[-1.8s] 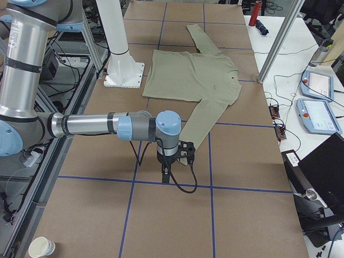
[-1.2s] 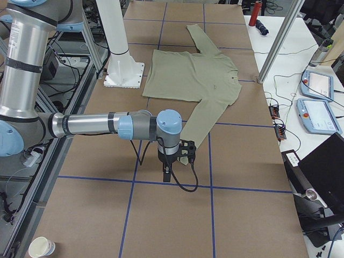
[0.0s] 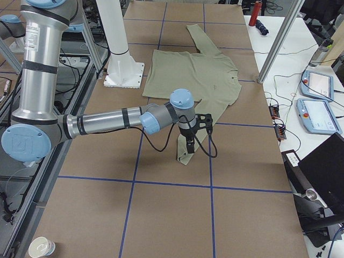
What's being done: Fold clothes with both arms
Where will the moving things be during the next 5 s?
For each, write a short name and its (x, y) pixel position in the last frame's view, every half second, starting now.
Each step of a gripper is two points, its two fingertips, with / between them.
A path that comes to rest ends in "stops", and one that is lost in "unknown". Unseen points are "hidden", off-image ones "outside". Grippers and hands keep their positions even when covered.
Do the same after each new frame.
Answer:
olive green long-sleeve shirt: (195, 83) (195, 83) (195, 83) (195, 83) (195, 83) (195, 83) (195, 82) (195, 80) (195, 77) (194, 74) (193, 74)
robot's right gripper: (192, 136)/(192, 152) (189, 140)/(186, 150) (188, 143)/(183, 152) (186, 149)/(182, 156) (186, 151)/(183, 157) (185, 152)/(185, 153) (187, 138)/(186, 139) (199, 114)/(199, 114) (217, 76)/(217, 77) (225, 49)/(225, 50) (217, 46)/(217, 46)

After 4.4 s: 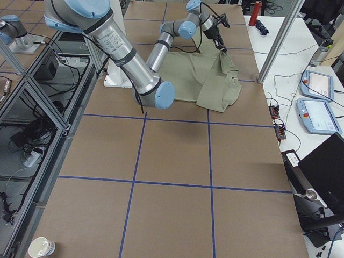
robot's left gripper: outside outside outside outside outside outside outside/(194, 2) (196, 8)/(190, 13) (193, 16)/(187, 21) (190, 22)/(184, 28) (189, 24)/(184, 28)
robot's right gripper: (225, 51)/(225, 52) (218, 46)/(218, 46) (210, 46)/(210, 47) (208, 41)/(208, 42) (209, 33)/(208, 38) (219, 36)/(217, 43) (224, 52)/(225, 60) (219, 81)/(223, 92) (214, 89)/(218, 100) stops

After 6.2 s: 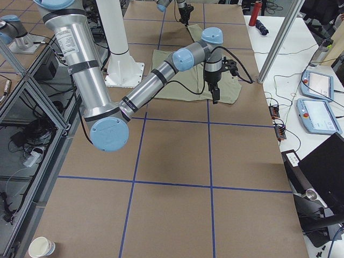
robot's left gripper: (187, 26)/(186, 27) (187, 27)/(186, 27) (189, 26)/(189, 26) (198, 21)/(198, 21) (211, 20)/(211, 20) (212, 44)/(212, 44) (203, 70)/(203, 70) (197, 80)/(197, 80) (196, 78)/(194, 81) (204, 61)/(200, 66) (211, 35)/(205, 41)
robot's right gripper: (211, 91)/(215, 103) (210, 92)/(215, 104) (209, 95)/(213, 107) (207, 106)/(213, 118) (205, 119)/(213, 132) (204, 122)/(212, 136) (202, 125)/(211, 138) (202, 125)/(210, 139) (204, 123)/(212, 136) (212, 103)/(219, 116) (213, 85)/(217, 96)

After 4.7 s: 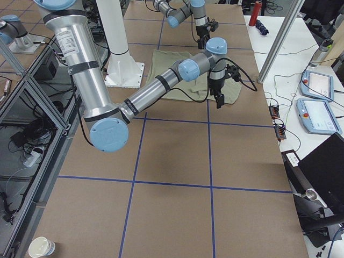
robot's left gripper: (208, 49)/(203, 54) (211, 28)/(205, 33) (209, 24)/(202, 29) (208, 24)/(202, 29) (208, 24)/(202, 29) (208, 24)/(202, 29) (208, 24)/(202, 29) (208, 24)/(202, 29) (208, 24)/(202, 29) (208, 24)/(202, 29) (206, 26)/(201, 31)
robot's right gripper: (212, 95)/(218, 107) (212, 80)/(216, 90) (209, 75)/(210, 82) (204, 77)/(204, 81) (202, 79)/(202, 81) (201, 81)/(202, 83) (202, 83)/(202, 84) (205, 84)/(205, 84) (209, 92)/(209, 92) (210, 94)/(211, 96) (205, 84)/(207, 92)

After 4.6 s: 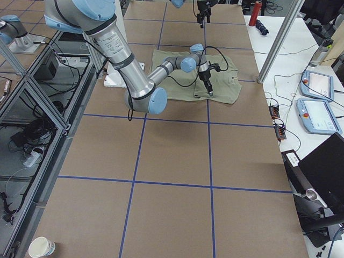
robot's left gripper: (208, 24)/(202, 29) (204, 27)/(200, 32) (190, 37)/(188, 41) (170, 44)/(170, 47) (159, 47)/(160, 48) (158, 49)/(159, 51) (157, 51)/(158, 53) stops
robot's right gripper: (210, 93)/(211, 96) (203, 82)/(205, 91) (184, 78)/(182, 88) (162, 72)/(157, 82) (154, 69)/(149, 80) (153, 70)/(148, 81) (153, 70)/(148, 82) (153, 71)/(148, 82) (153, 71)/(148, 82) (153, 73)/(148, 84) (153, 77)/(148, 88)

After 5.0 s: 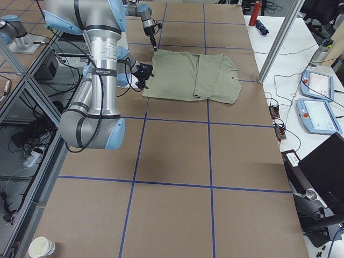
olive green long-sleeve shirt: (192, 76) (192, 76) (191, 76) (191, 76) (191, 76) (191, 76) (190, 75) (189, 73) (188, 72) (194, 74) (199, 75)
robot's left gripper: (156, 52)/(156, 52) (155, 50)/(155, 50) (155, 49)/(155, 49) (155, 49)/(155, 49) (155, 49)/(155, 49) (155, 49)/(155, 49) (155, 49)/(155, 49) (153, 47)/(153, 47) (149, 33)/(149, 33) (158, 23)/(158, 23) (178, 24)/(178, 24)
robot's right gripper: (153, 77)/(148, 88) (153, 82)/(147, 92) (152, 83)/(146, 92) (151, 87)/(145, 95) (149, 88)/(144, 95) (148, 90)/(143, 97) (148, 91)/(145, 96) (147, 88)/(147, 88) (147, 77)/(147, 77) (161, 69)/(160, 69) (185, 71)/(185, 71)

